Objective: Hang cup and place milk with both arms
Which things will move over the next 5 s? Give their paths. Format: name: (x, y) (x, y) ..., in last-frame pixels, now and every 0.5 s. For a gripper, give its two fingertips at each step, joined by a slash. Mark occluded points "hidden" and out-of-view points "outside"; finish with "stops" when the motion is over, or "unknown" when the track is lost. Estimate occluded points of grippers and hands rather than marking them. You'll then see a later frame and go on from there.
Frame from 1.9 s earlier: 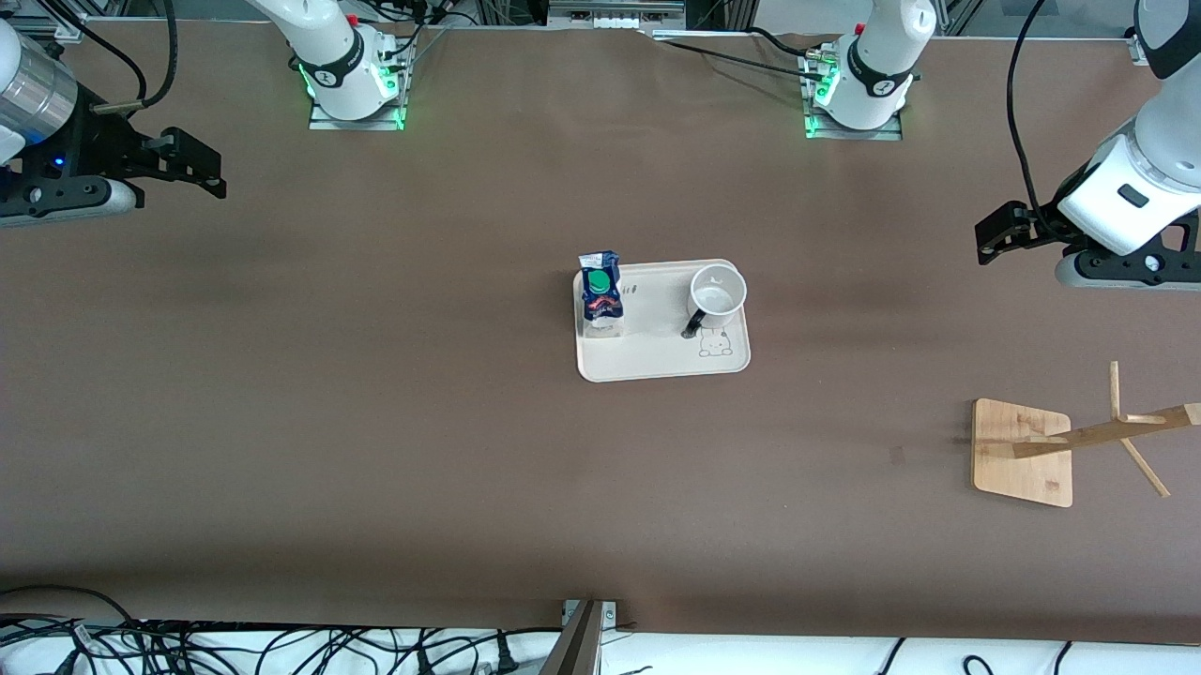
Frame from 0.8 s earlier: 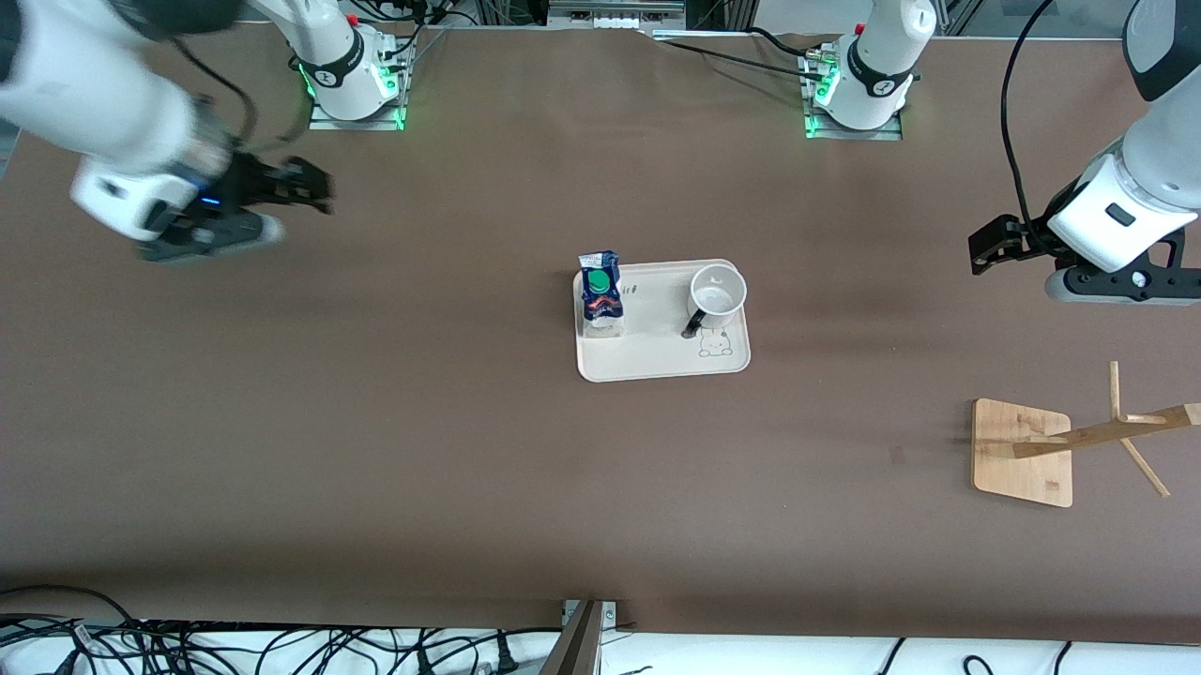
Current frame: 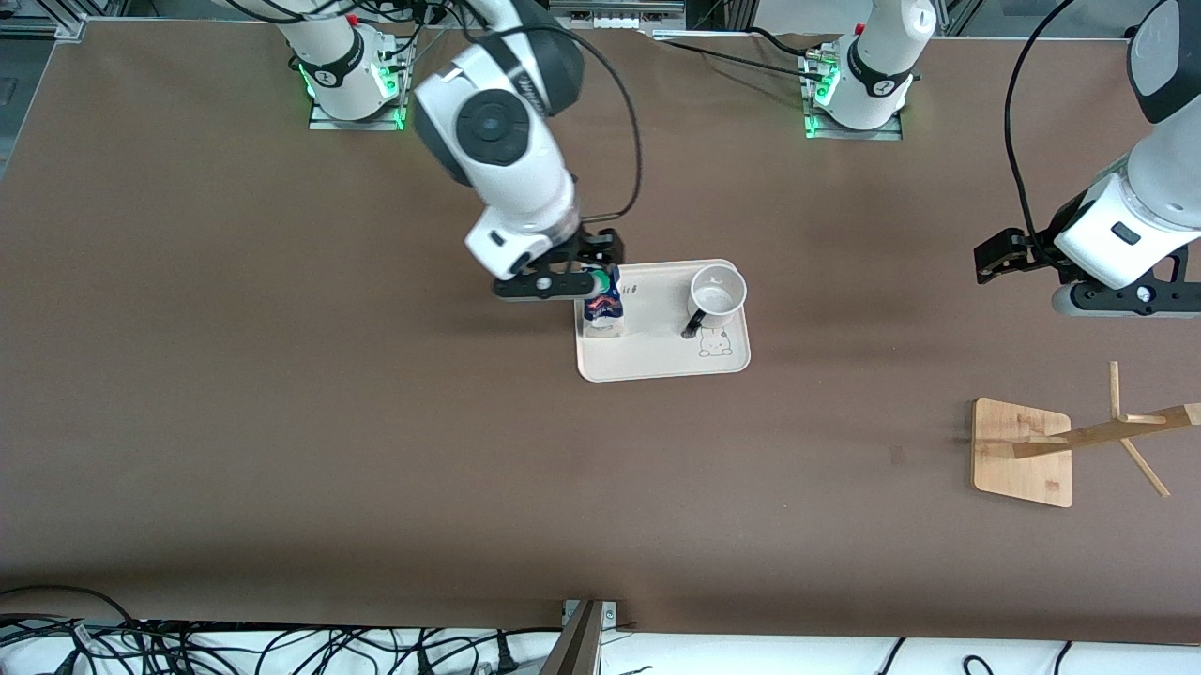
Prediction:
blue and white milk carton: (600, 292) (600, 292) (600, 292) (598, 296) (541, 310) (412, 331) (323, 329) (307, 319) stops
robot's left gripper: (982, 276)/(1057, 277) (983, 293)/(1058, 294) (987, 305)/(1062, 305) (974, 314)/(1044, 313) (972, 318)/(1038, 313) (889, 314)/(951, 300) (772, 282)/(833, 286) (714, 290)/(768, 301) (674, 287)/(722, 302) (690, 272)/(729, 284) (706, 280)/(710, 281)
robot's right gripper: (542, 271)/(602, 269) (576, 269)/(632, 268) (580, 269)/(621, 268) (587, 270)/(613, 270) (537, 269)/(566, 269) (373, 320)/(401, 316) (279, 305)/(305, 303) (272, 301)/(297, 301) (270, 298)/(305, 298) (252, 295)/(304, 295) (199, 273)/(261, 269)

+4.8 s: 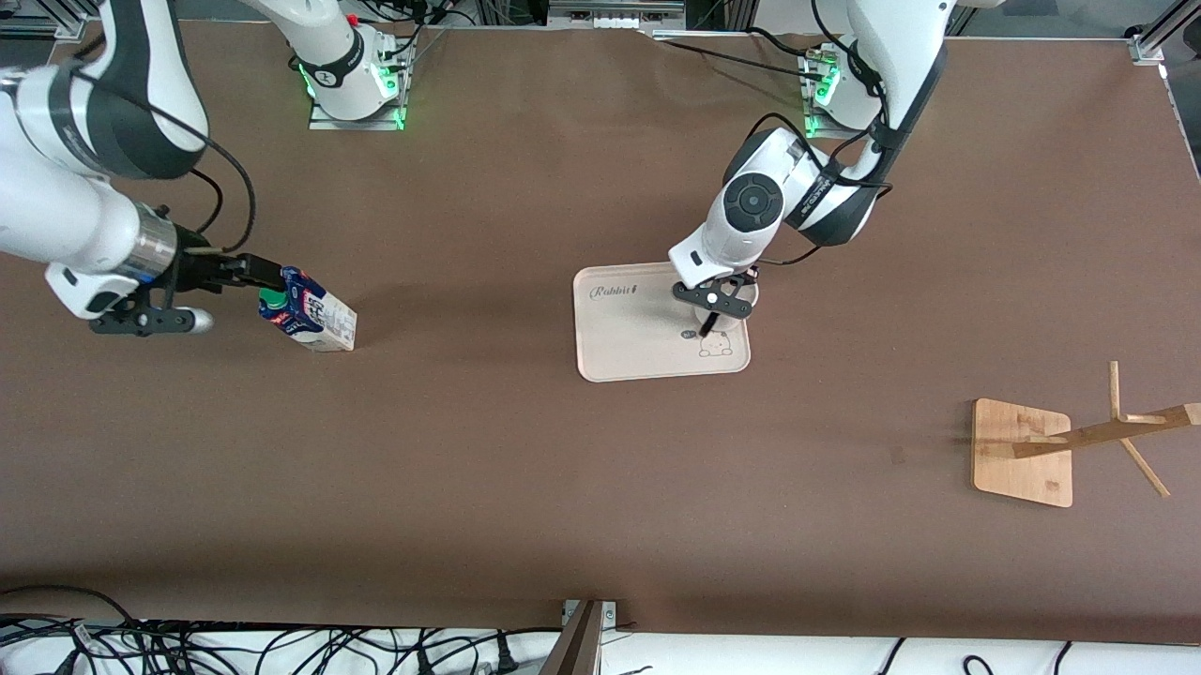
white smiley mug: (728, 296) (739, 304) (849, 318) (965, 342) (1040, 369) (1077, 381) (1096, 410) (1108, 451) (1101, 440) stops
robot's left gripper: (703, 276)/(716, 280) (705, 290)/(709, 291) (809, 298)/(815, 297) (954, 321)/(960, 321) (1014, 339)/(1020, 339) (1056, 349)/(1063, 350) (1067, 353)/(1075, 354) (1056, 350)/(1110, 355) (1070, 311)/(1145, 315) (1124, 254)/outside (1018, 277)/(1097, 279)
robot's right gripper: (221, 286)/(279, 285) (165, 258)/(233, 253) (166, 264)/(233, 260) (139, 244)/(209, 242) (123, 247)/(199, 245) (126, 250)/(203, 247) (135, 250)/(210, 246) stops

